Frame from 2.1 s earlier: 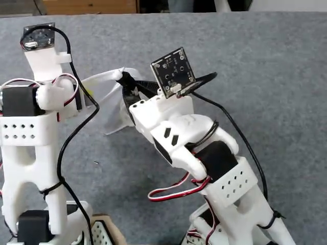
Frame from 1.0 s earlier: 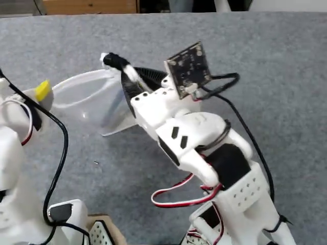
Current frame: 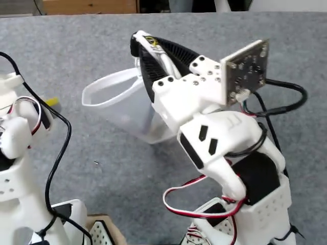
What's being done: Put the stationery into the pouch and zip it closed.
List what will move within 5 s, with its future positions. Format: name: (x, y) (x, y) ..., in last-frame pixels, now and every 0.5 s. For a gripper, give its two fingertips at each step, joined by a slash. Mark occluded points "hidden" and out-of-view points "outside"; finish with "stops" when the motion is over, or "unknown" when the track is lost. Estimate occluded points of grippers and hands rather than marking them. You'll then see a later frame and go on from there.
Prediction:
translucent zip pouch: (133, 105) (138, 101) (123, 116) (121, 114) (131, 107) (145, 101) (148, 98) (135, 117) (134, 121) (156, 104) (202, 84)
blue pen: (149, 113) (150, 112) hidden (113, 129) (120, 123) (129, 114) (137, 112) (127, 126) (128, 133) (139, 125) (203, 100)
left gripper: (28, 97)/(58, 100) (28, 99)/(58, 101) (28, 100)/(58, 101) (28, 99)/(57, 101) (28, 99)/(58, 102) (30, 99)/(63, 104) (41, 99)/(77, 107) (47, 102)/(83, 110) stops
right gripper: (137, 40)/(146, 36) (153, 39)/(162, 34) (118, 66)/(127, 62) (111, 70)/(120, 65) (132, 52)/(142, 48) (160, 33)/(169, 28) (159, 40)/(167, 35) (139, 73)/(147, 69) (134, 85)/(143, 80) (197, 24)/(207, 20) (205, 31)/(215, 27)

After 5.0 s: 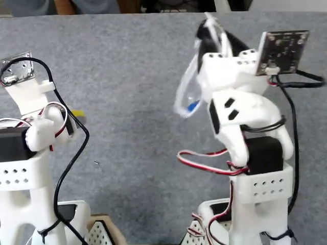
translucent zip pouch: (202, 84) (151, 88) (158, 130) (175, 77) (215, 78) (214, 92) (187, 113) (159, 135) (171, 131) (194, 121) (198, 117)
blue pen: (203, 100) (143, 95) (133, 117) (169, 86) (205, 85) (205, 94) (181, 109) (157, 125) (172, 130) (197, 134) (204, 124)
left gripper: (47, 103)/(84, 112) (47, 103)/(84, 112) (47, 103)/(84, 112) (66, 103)/(103, 118) (69, 104)/(106, 120) (71, 105)/(108, 121) stops
right gripper: (205, 31)/(215, 27) (144, 54)/(152, 51) (182, 34)/(195, 28) (197, 28)/(207, 24) (261, 28)/(272, 27) (258, 32)/(269, 31) (211, 37)/(222, 36) (164, 43)/(175, 41) (184, 25)/(195, 23) (221, 2)/(231, 0) (230, 0)/(243, 0)

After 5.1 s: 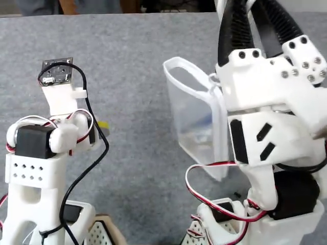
translucent zip pouch: (199, 116) (214, 125) (189, 114) (185, 97) (183, 65) (183, 71) (184, 76) (199, 91) (218, 107) (221, 117) (201, 116)
blue pen: (205, 121) (220, 133) (187, 111) (179, 85) (183, 59) (182, 67) (180, 75) (201, 95) (227, 118) (242, 131) hidden
left gripper: (73, 106)/(108, 124) (73, 106)/(109, 124) (73, 106)/(109, 124) (73, 106)/(109, 124) (76, 105)/(116, 125) (84, 102)/(133, 128) (93, 100)/(150, 132) (99, 100)/(159, 136) (105, 101)/(166, 140) (107, 102)/(168, 141) (102, 100)/(163, 139)
right gripper: (231, 0)/(245, 0) (242, 0)/(256, 0) (182, 0)/(194, 0) (190, 0)/(203, 0) (222, 0)/(237, 0) (215, 0)/(229, 0) (208, 0)/(221, 0) (227, 0)/(240, 0) (251, 0)/(266, 0) (248, 0)/(263, 0) (205, 0)/(218, 0)

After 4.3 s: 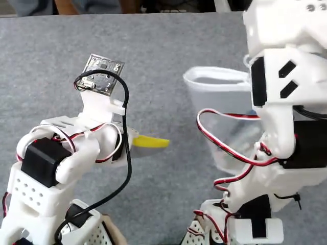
translucent zip pouch: (229, 117) (209, 116) (188, 115) (168, 114) (159, 117) (154, 110) (156, 113) (158, 119) (155, 117) stops
blue pen: (242, 131) hidden hidden (163, 100) (161, 106) (154, 92) (156, 97) (160, 108) (158, 101) stops
left gripper: (108, 102)/(170, 142) (104, 101)/(165, 140) (100, 99)/(160, 137) (97, 99)/(158, 135) (103, 110)/(164, 151) (111, 109)/(169, 147) (111, 102)/(168, 131) (109, 94)/(166, 115) (122, 87)/(177, 112) (127, 84)/(181, 109) (132, 82)/(180, 104)
right gripper: (266, 0)/(281, 0) (222, 0)/(236, 0) (178, 0)/(191, 0) (152, 0)/(164, 0) (151, 0)/(163, 0) (150, 0)/(162, 0) (153, 0)/(164, 0) (156, 0)/(167, 0) stops

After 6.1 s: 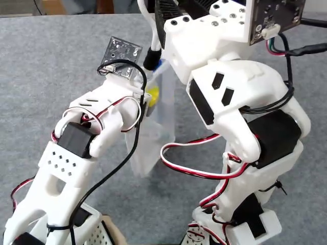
translucent zip pouch: (150, 118) (144, 118) (138, 118) (130, 123) (119, 140) (119, 139) (130, 124) (134, 120) (141, 122) (142, 120) (141, 120)
blue pen: (159, 98) (154, 98) (150, 99) (144, 103) (134, 111) (134, 111) (142, 102) (145, 100) (148, 105) (149, 102) (149, 101)
left gripper: (139, 85)/(157, 89) (137, 86)/(151, 91) (135, 87)/(144, 91) (130, 86)/(140, 90) (133, 88)/(143, 92) (132, 88)/(142, 92) (133, 88)/(144, 92) (133, 88)/(144, 92) (135, 88)/(152, 96) (136, 88)/(147, 93) (137, 88)/(146, 92)
right gripper: (155, 0)/(167, 0) (157, 0)/(169, 0) (166, 0)/(178, 0) (199, 3)/(210, 3) (226, 18)/(235, 15) (230, 21)/(239, 18) (231, 17)/(242, 15) (235, 16)/(245, 14) (228, 16)/(239, 15) (228, 16)/(239, 15) (225, 25)/(235, 24)

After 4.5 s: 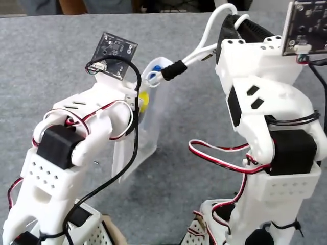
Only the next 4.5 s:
blue pen: (149, 102) (149, 101) (150, 101) (152, 102) (158, 104) (153, 100) (150, 96) (146, 95) (146, 96) (142, 101)
left gripper: (136, 88)/(147, 93) (137, 88)/(146, 92) (139, 88)/(148, 92) (143, 89)/(152, 94) (151, 92)/(159, 97) (144, 85)/(153, 90) (136, 79)/(146, 83) (132, 77)/(142, 81) (133, 79)/(143, 84) (126, 90)/(136, 94)
right gripper: (228, 16)/(239, 15) (225, 25)/(235, 24) (221, 37)/(231, 38) (218, 56)/(232, 56) (216, 84)/(244, 81) (190, 107)/(258, 88) (177, 132)/(255, 100) (169, 163)/(208, 124) (158, 147)/(196, 110) (173, 109)/(222, 86)

